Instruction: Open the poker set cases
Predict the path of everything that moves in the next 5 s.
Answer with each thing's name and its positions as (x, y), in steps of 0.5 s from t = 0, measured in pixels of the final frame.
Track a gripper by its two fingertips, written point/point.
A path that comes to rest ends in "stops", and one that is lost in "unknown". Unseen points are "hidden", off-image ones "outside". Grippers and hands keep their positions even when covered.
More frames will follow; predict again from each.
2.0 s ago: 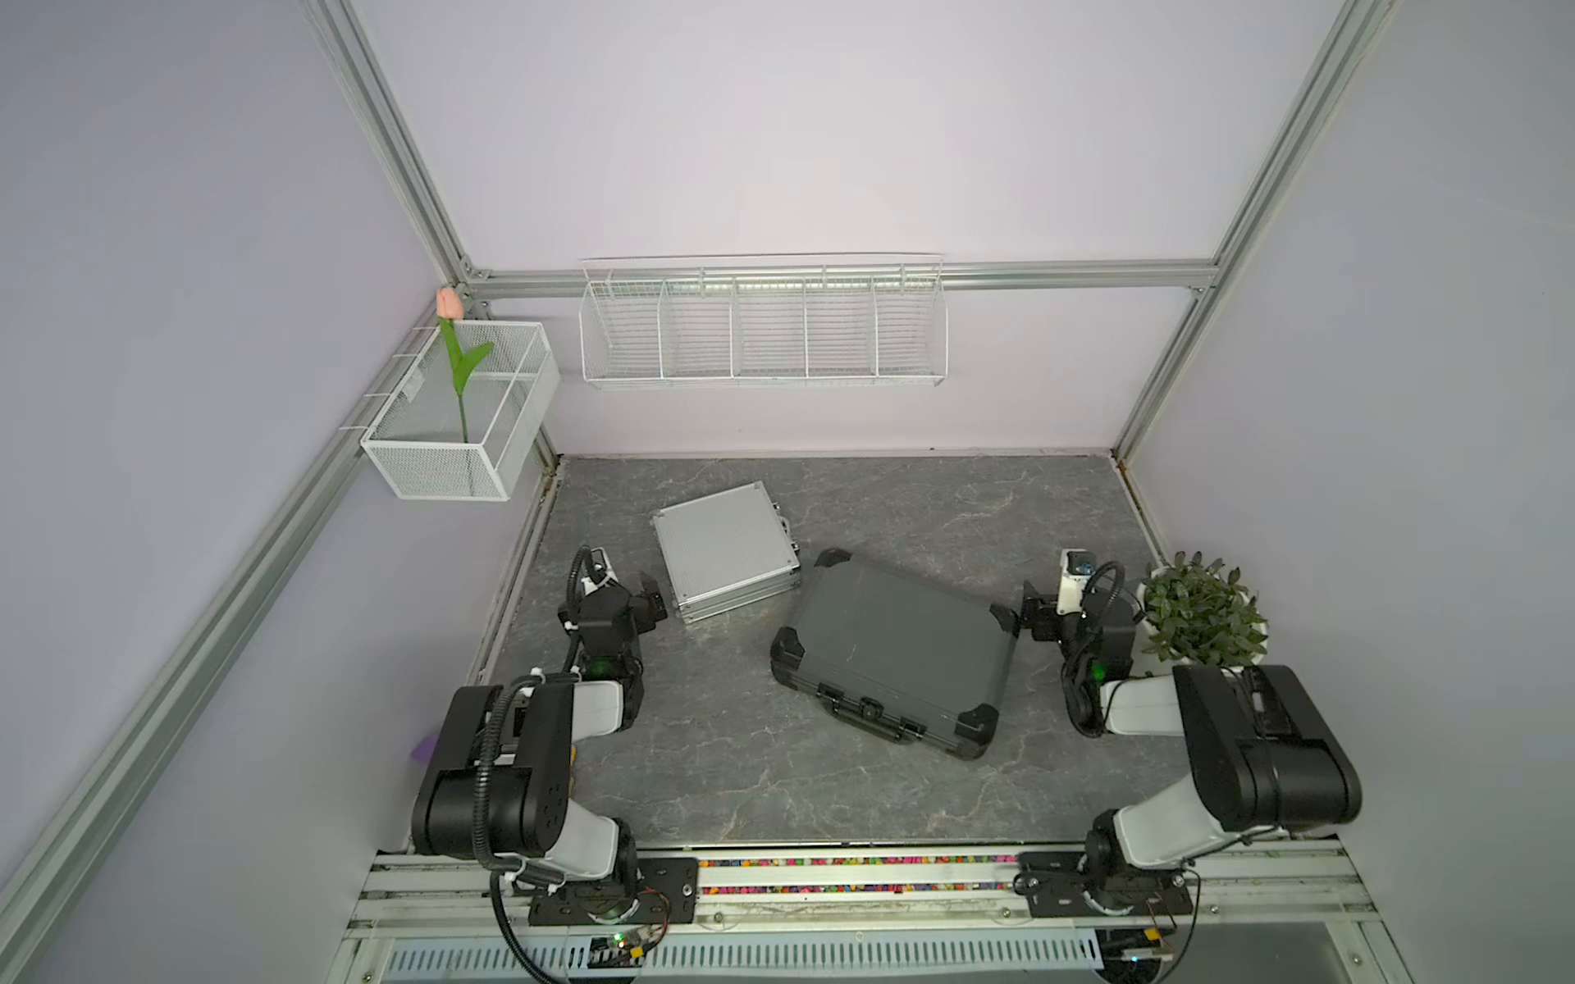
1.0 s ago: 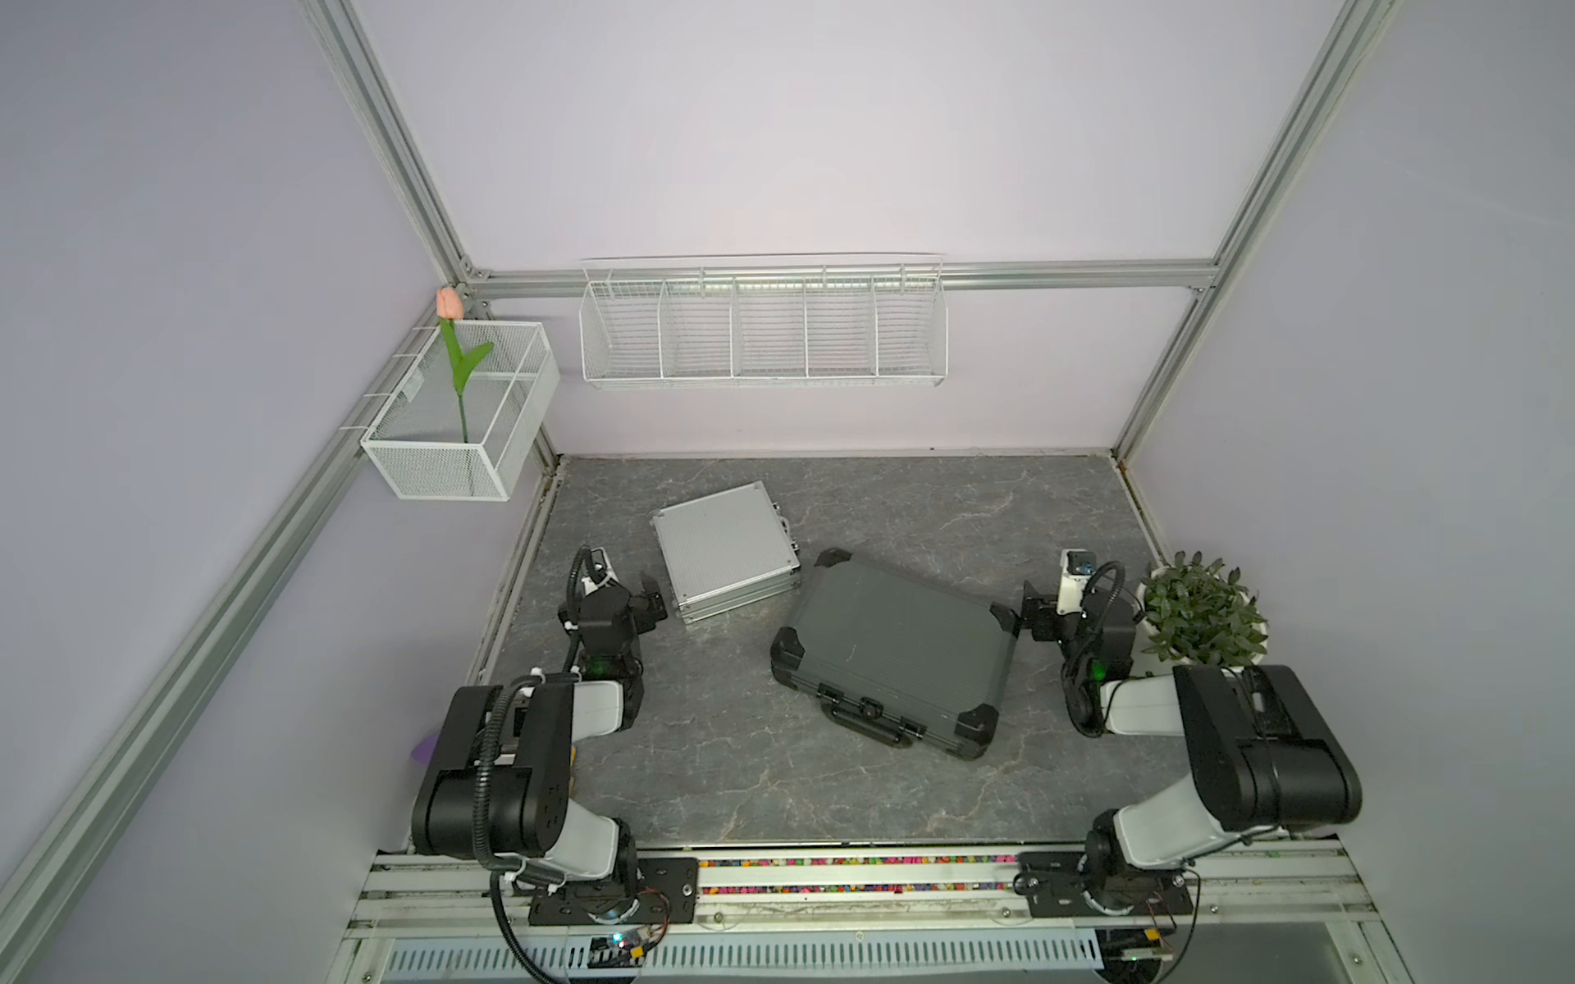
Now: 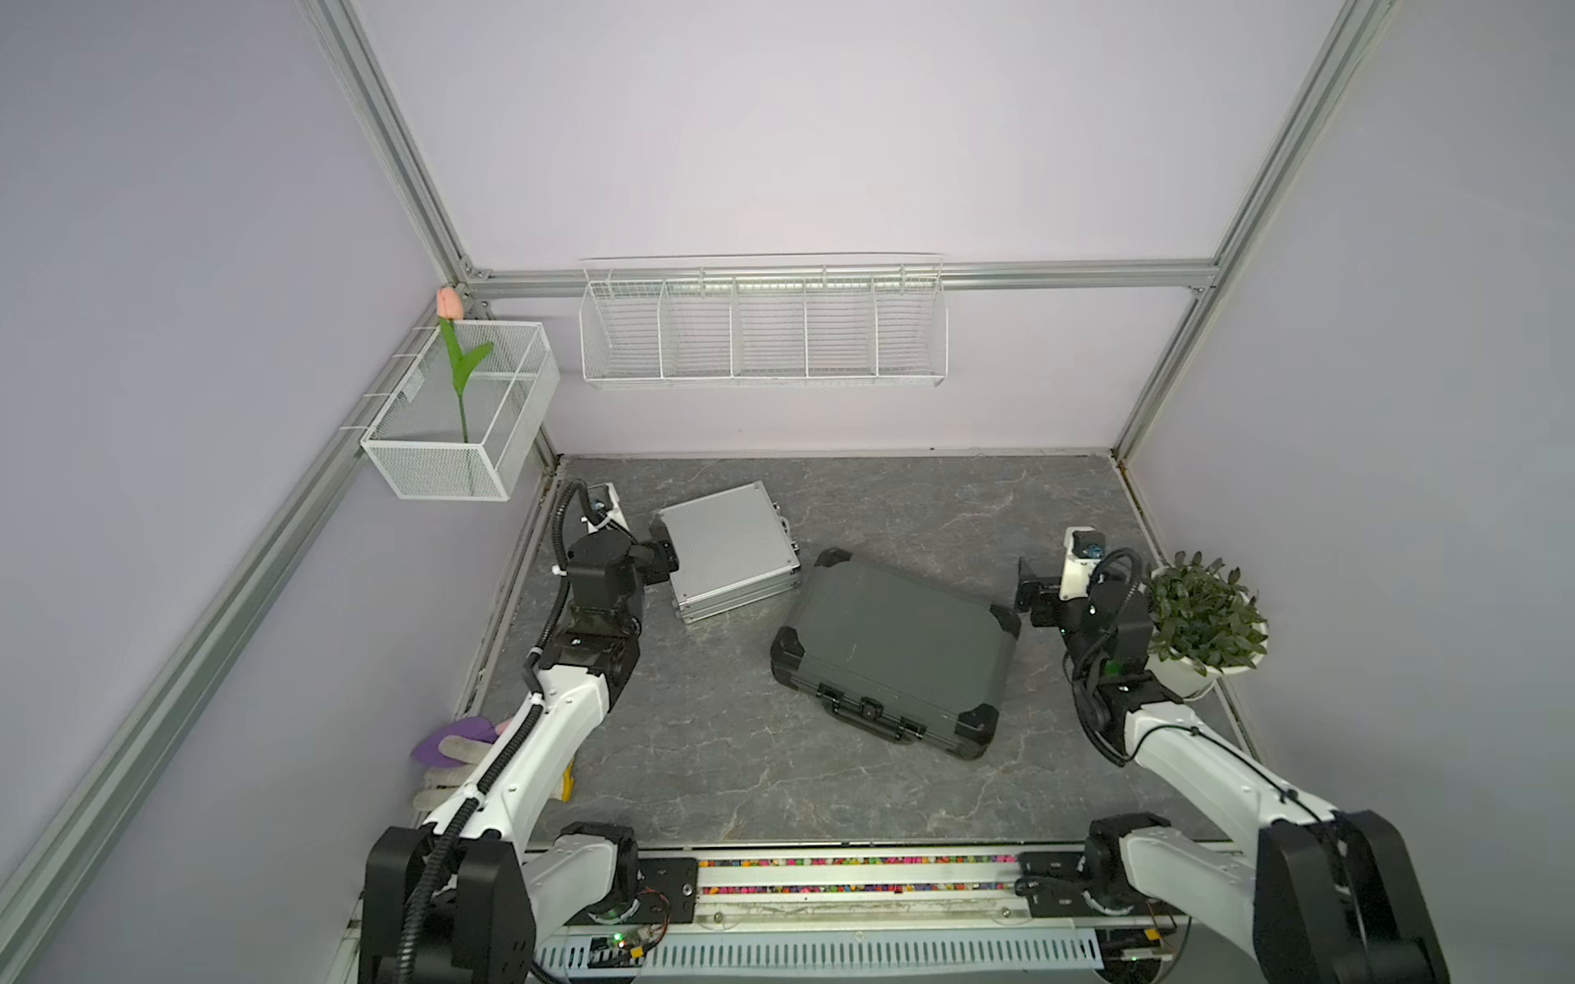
dark grey poker case: (896, 652) (896, 652) (896, 652) (896, 652) (896, 652) (896, 652) (896, 652) (896, 652) (899, 647) (913, 632) (927, 630)
robot's left gripper: (603, 532)/(658, 519) (684, 506)/(731, 493) (756, 532)/(804, 534) (751, 575)/(799, 577) (760, 601)/(806, 600) (756, 607)/(797, 596) (781, 637)/(823, 627) (787, 635)/(832, 626) (791, 629)/(836, 617) (810, 640)/(852, 628) (824, 653)/(865, 642)
robot's right gripper: (1021, 559)/(1084, 558) (951, 584)/(1010, 580) (978, 647)/(1030, 645) (989, 722)/(1036, 728) (986, 742)/(1038, 749) (968, 745)/(1021, 747) (943, 710)/(997, 719) (961, 689)/(997, 703) (971, 659)/(1002, 676) (982, 604)/(1016, 620) (982, 593)/(1026, 612)

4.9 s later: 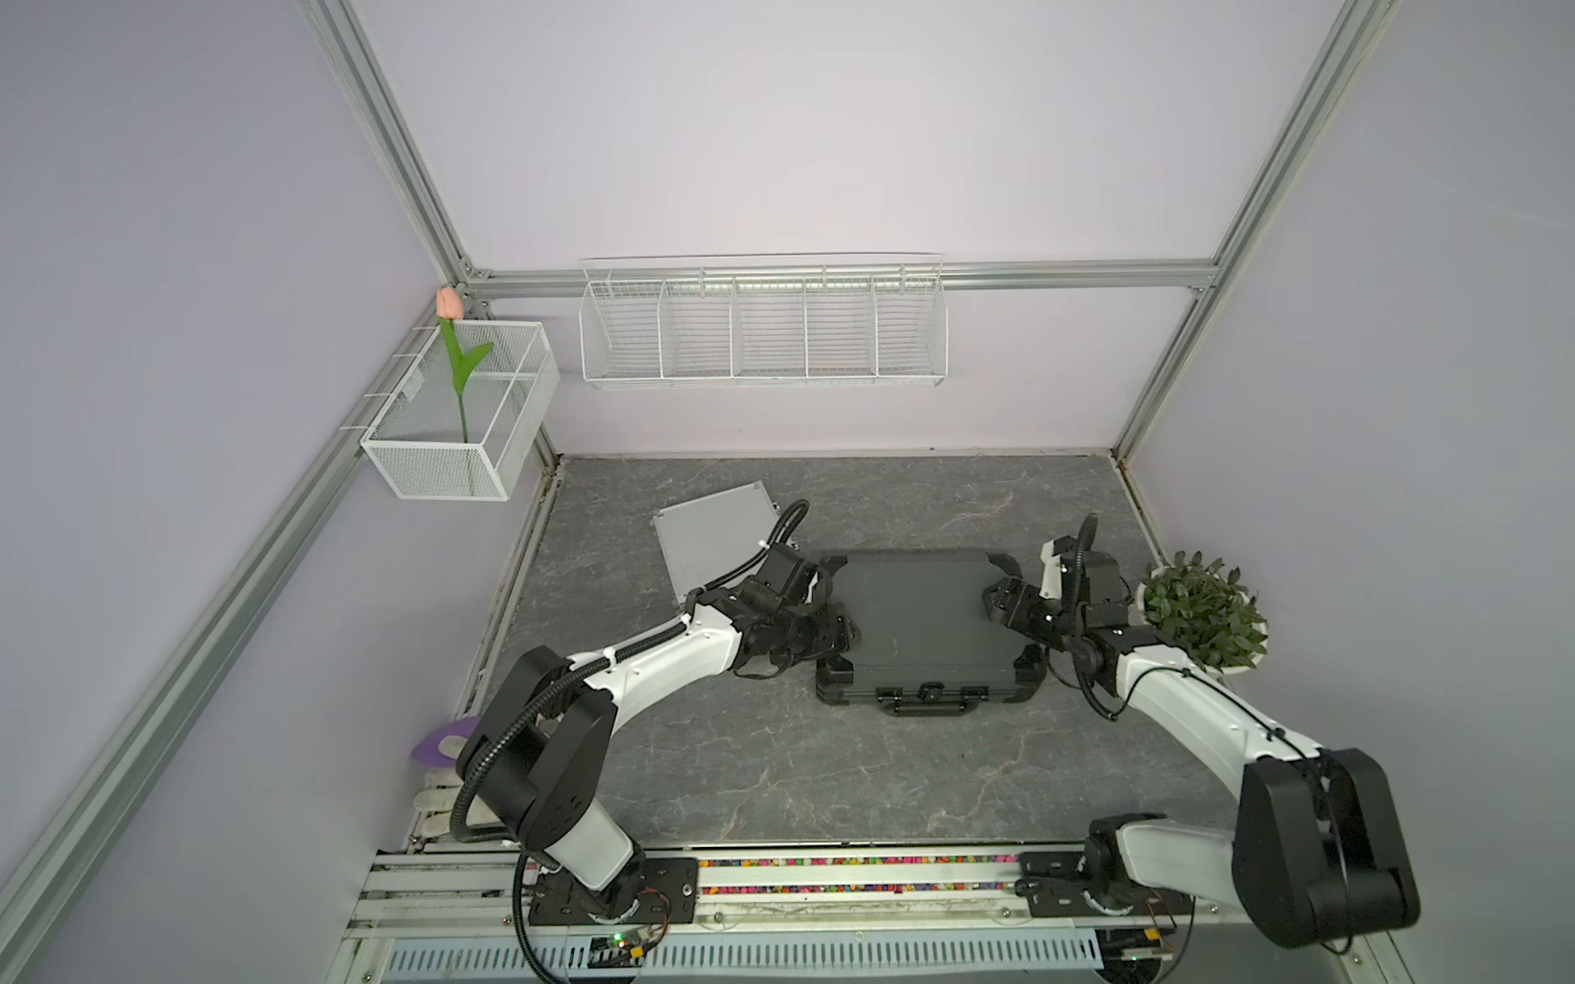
robot's left gripper: (821, 651)/(863, 639) (830, 655)/(866, 644) (832, 653)/(869, 643) (831, 655)/(868, 645) (820, 657)/(858, 646) (813, 668)/(854, 658) (799, 649)/(843, 644) (808, 667)/(850, 659) (825, 670)/(865, 657) (814, 673)/(857, 665) (780, 619)/(829, 625)
robot's right gripper: (982, 594)/(1024, 612) (989, 603)/(1032, 621) (1004, 634)/(1041, 649) (1005, 638)/(1042, 655) (992, 629)/(1028, 646) (987, 657)/(1040, 676) (985, 694)/(1037, 712) (963, 725)/(1003, 741) (956, 704)/(986, 717) stops

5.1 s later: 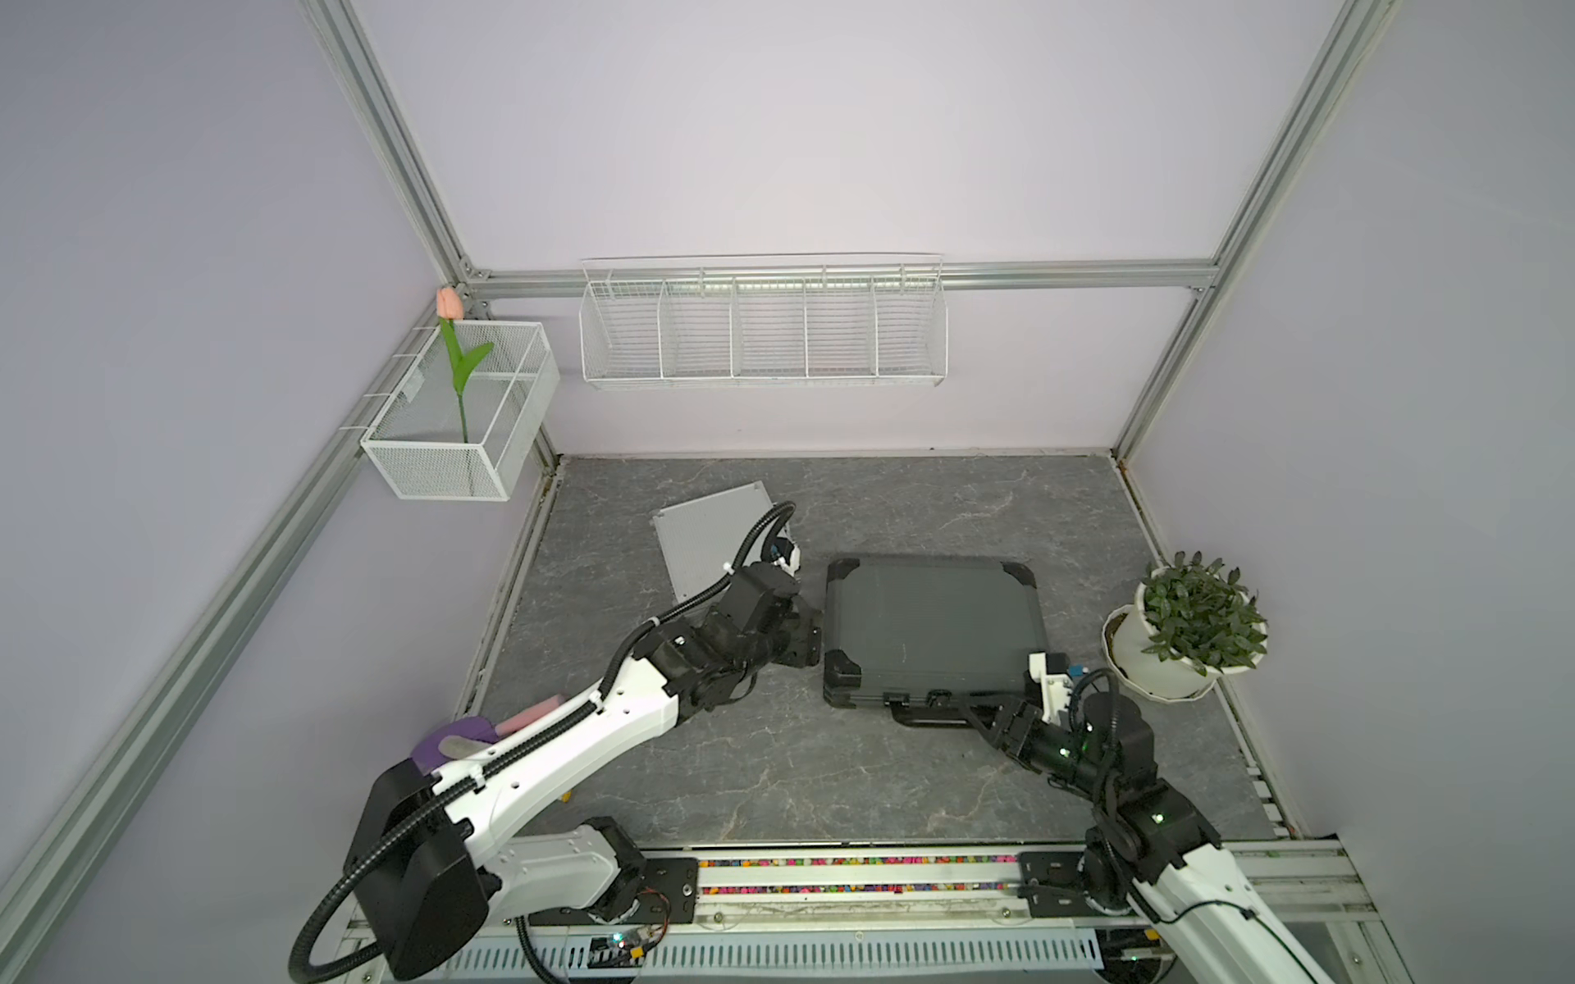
robot's left gripper: (775, 612)/(824, 621) (806, 620)/(845, 654) (880, 681)/(890, 732) (912, 726)/(906, 764) (938, 717)/(934, 742) (946, 723)/(944, 751) (932, 707)/(937, 739) (927, 708)/(932, 733) (928, 710)/(930, 729) (926, 707)/(927, 717) (917, 705)/(917, 715)
robot's right gripper: (960, 703)/(978, 717) (959, 714)/(975, 727) (968, 718)/(977, 726) (972, 717)/(980, 724) (973, 718)/(980, 725) (977, 722)/(984, 729) (977, 721)/(984, 728) (978, 720)/(985, 728) (980, 720)/(987, 728) (980, 717)/(998, 733) (992, 681)/(1020, 681)

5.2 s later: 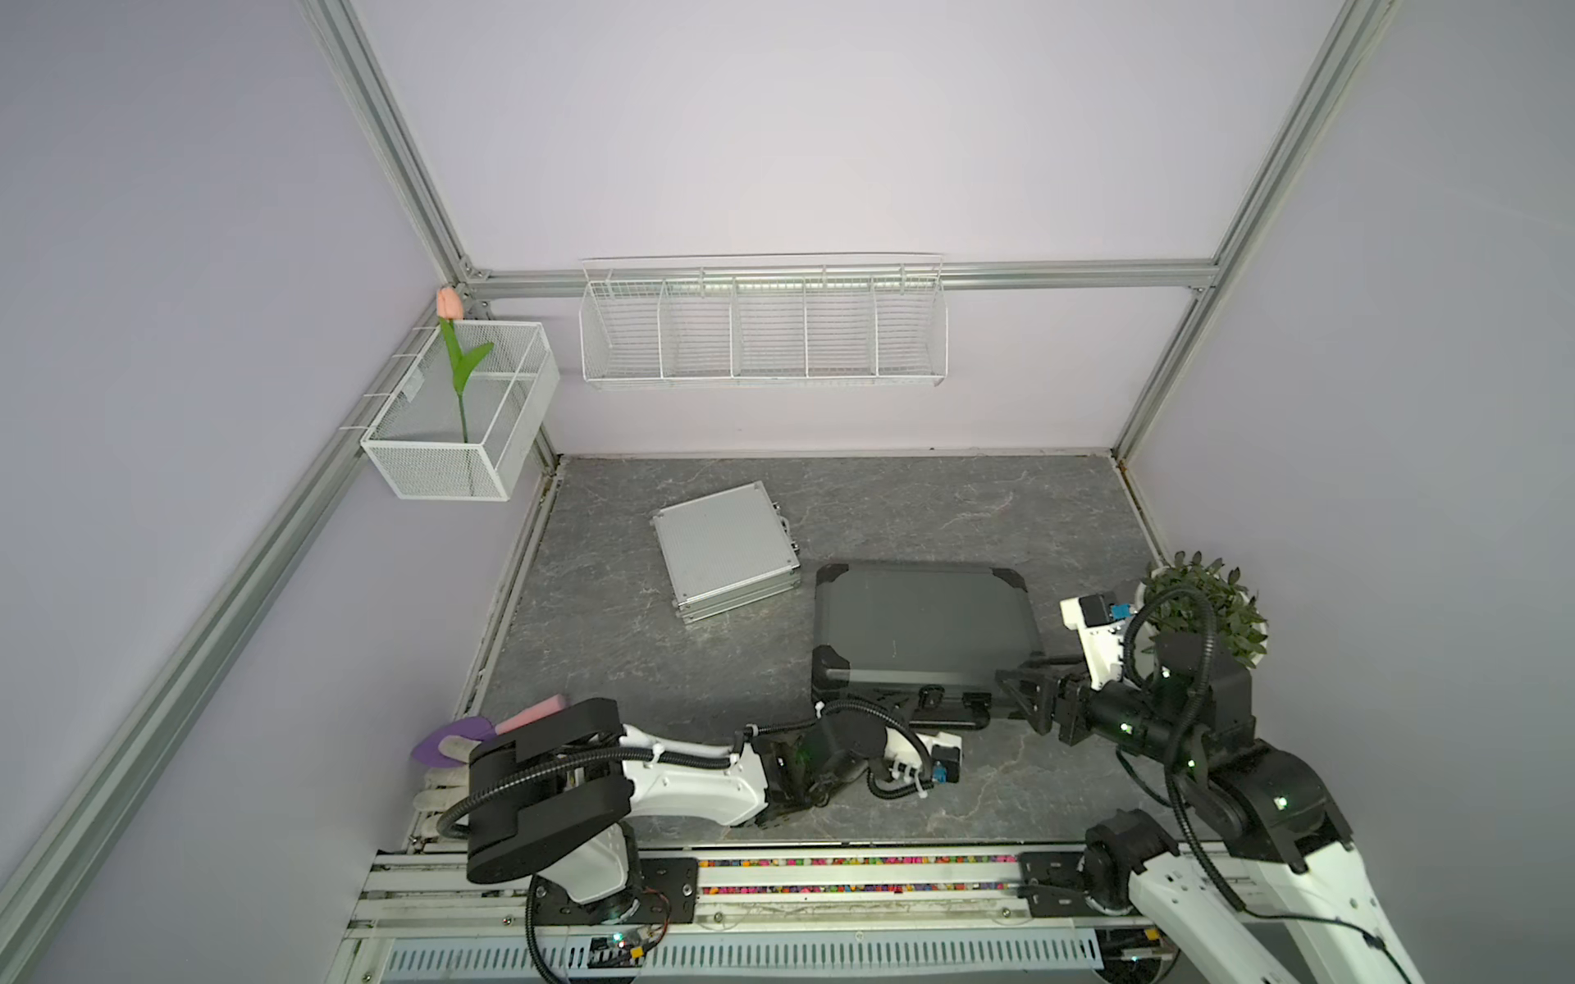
robot's left gripper: (917, 695)/(917, 705) (923, 687)/(923, 697) (934, 673)/(934, 682) (935, 677)/(935, 686) (947, 669)/(947, 679) (943, 664)/(944, 674) (944, 663)/(944, 673) (939, 652)/(942, 680) (853, 536)/(900, 591) (900, 603)/(929, 665) (941, 646)/(957, 712)
robot's right gripper: (996, 675)/(1028, 663) (1005, 699)/(1034, 649) (1018, 746)/(1026, 683) (994, 723)/(996, 675) (973, 707)/(973, 667) (977, 685)/(978, 652) stops

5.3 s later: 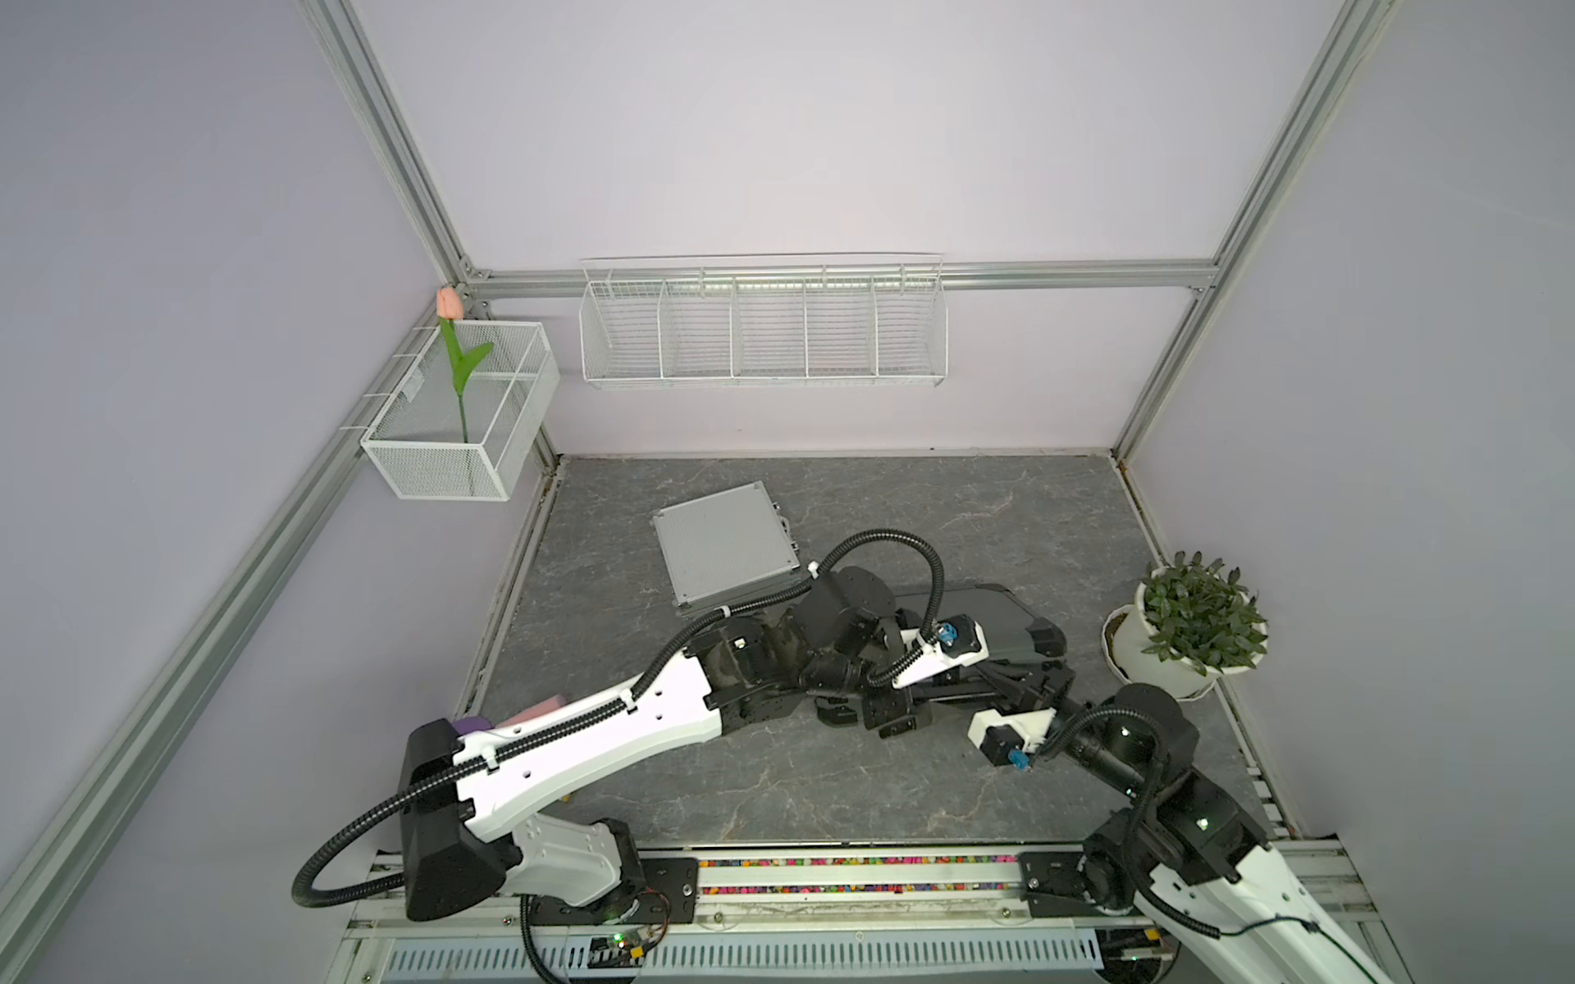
dark grey poker case: (938, 654) (940, 654) (942, 654) (944, 654) (944, 656) (943, 660) (945, 669) (948, 681) stops
robot's left gripper: (943, 648)/(958, 713) (950, 653)/(962, 720) (953, 655)/(964, 714) (957, 663)/(963, 713) (960, 670)/(965, 711) (952, 640)/(964, 699) (880, 597)/(908, 651) (839, 583)/(877, 626) (826, 582)/(867, 623) (811, 584)/(855, 623) (802, 595)/(847, 631)
robot's right gripper: (972, 674)/(977, 661) (976, 678)/(982, 665) (976, 680)/(981, 667) (976, 682)/(981, 669) (977, 681)/(982, 668) (972, 691)/(977, 678) (970, 732)/(971, 718) (981, 749)/(981, 734) (987, 768)/(987, 753) stops

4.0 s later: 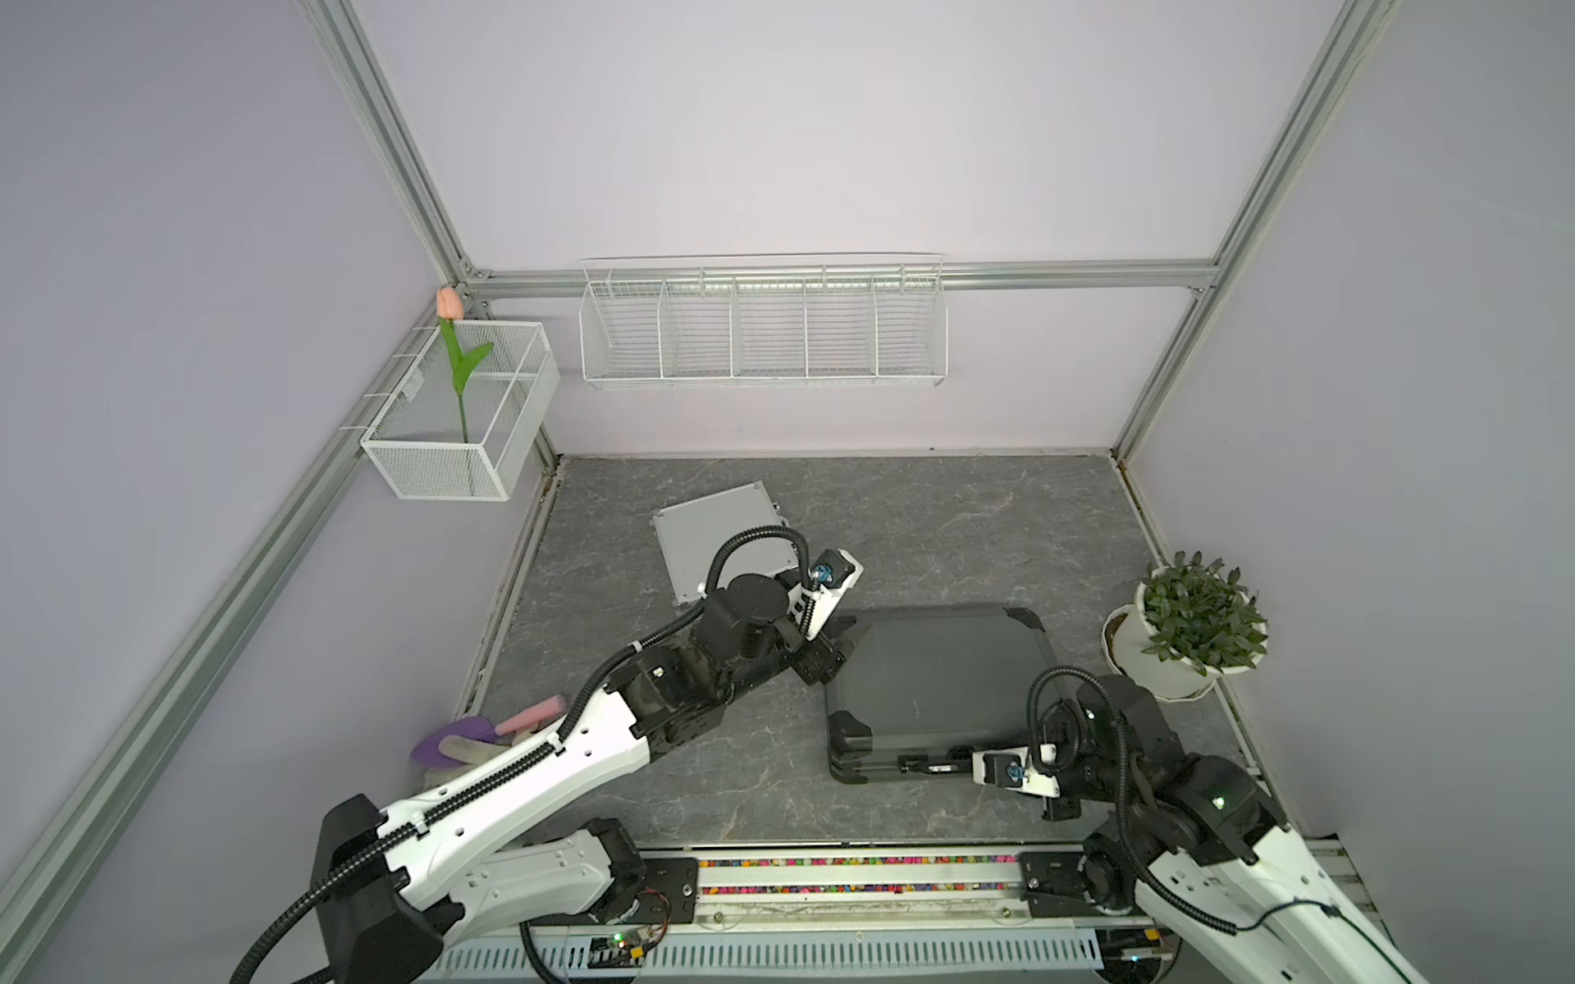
robot's left gripper: (826, 582)/(867, 623) (811, 584)/(855, 623) (802, 595)/(847, 631) (802, 608)/(846, 642) (801, 607)/(847, 641) (801, 606)/(849, 636) (830, 587)/(881, 605) (815, 627)/(863, 624) (828, 651)/(874, 639) stops
robot's right gripper: (987, 768)/(987, 753) (988, 772)/(987, 758) (987, 769)/(987, 755) (981, 753)/(985, 727) (979, 751)/(985, 716) (979, 711)/(1000, 666) (1009, 615)/(1060, 615) (1038, 655)/(1095, 686) (1032, 672)/(1078, 708) (1031, 668)/(1070, 706) (1034, 659)/(1071, 700)

